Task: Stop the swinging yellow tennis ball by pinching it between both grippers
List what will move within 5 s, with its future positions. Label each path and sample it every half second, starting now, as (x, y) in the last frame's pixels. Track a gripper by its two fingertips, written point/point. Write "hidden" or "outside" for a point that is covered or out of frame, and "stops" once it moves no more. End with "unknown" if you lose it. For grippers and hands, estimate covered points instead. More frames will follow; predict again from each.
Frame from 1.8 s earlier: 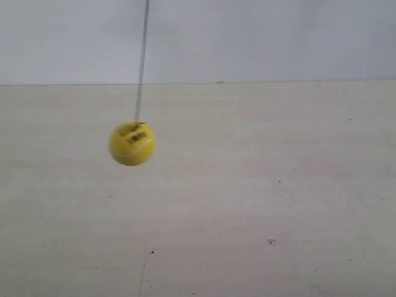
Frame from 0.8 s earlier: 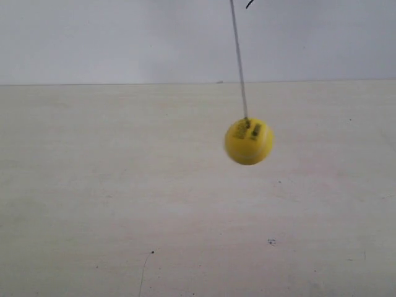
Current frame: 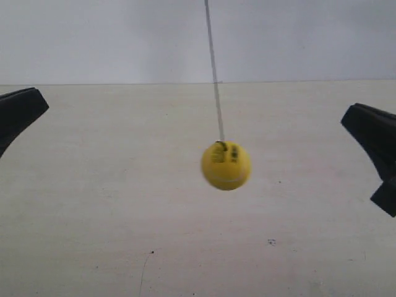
yellow tennis ball: (226, 165) (214, 115) (175, 150) (184, 175) (191, 165) (197, 156) (195, 160) (192, 169) (195, 172) (197, 175) (197, 175)
robot's left gripper: (38, 94)/(40, 95) (108, 142)/(109, 144) (144, 136)/(146, 138) (164, 149)/(165, 151) (165, 151)/(166, 154) (166, 153)/(167, 155) (166, 153)/(167, 155) (168, 156)/(169, 158) (175, 160)/(176, 163) stops
robot's right gripper: (346, 112)/(346, 112) (297, 139)/(297, 139) (276, 144)/(276, 144) (230, 165)/(230, 165) (231, 163)/(231, 163) (231, 164)/(231, 164) (231, 164)/(231, 164) (230, 166)/(230, 166) (224, 175)/(224, 175) stops

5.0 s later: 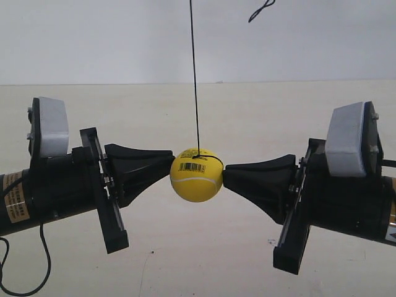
yellow tennis ball: (197, 175) (197, 175) (201, 180) (201, 186) (192, 186) (201, 180) (199, 186) stops
robot's left gripper: (175, 160)/(176, 162) (175, 160)/(176, 162) (175, 160)/(176, 162) (150, 147)/(152, 149) (122, 146)/(124, 147) (98, 151)/(100, 152) (60, 137)/(63, 137) outside outside outside outside
robot's right gripper: (223, 175)/(223, 175) (223, 175)/(223, 175) (227, 172)/(227, 172) (256, 160)/(256, 160) (278, 160)/(278, 160) (304, 161)/(304, 161) (324, 137)/(324, 137) (368, 120)/(368, 120) (380, 115)/(380, 115) stops

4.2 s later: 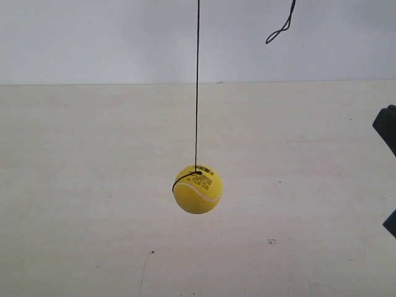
yellow tennis ball: (197, 189) (198, 188) (199, 186) (203, 183) (207, 182) (209, 188) (204, 191) (203, 191) (206, 186) (211, 184) (214, 190)
robot's right gripper: (380, 114)/(380, 114) (380, 114)/(380, 114) (380, 115)/(380, 115) (380, 115)/(380, 115) (380, 116)/(380, 116) (379, 117)/(379, 117) (379, 117)/(379, 117) (379, 118)/(379, 118) (379, 118)/(379, 118) (379, 118)/(379, 118) outside

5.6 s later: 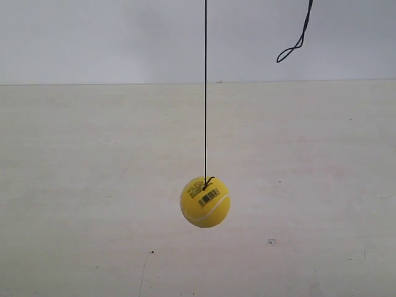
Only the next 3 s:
yellow tennis ball: (205, 202) (200, 220) (205, 211) (204, 215) (204, 217) (208, 214) (209, 219)

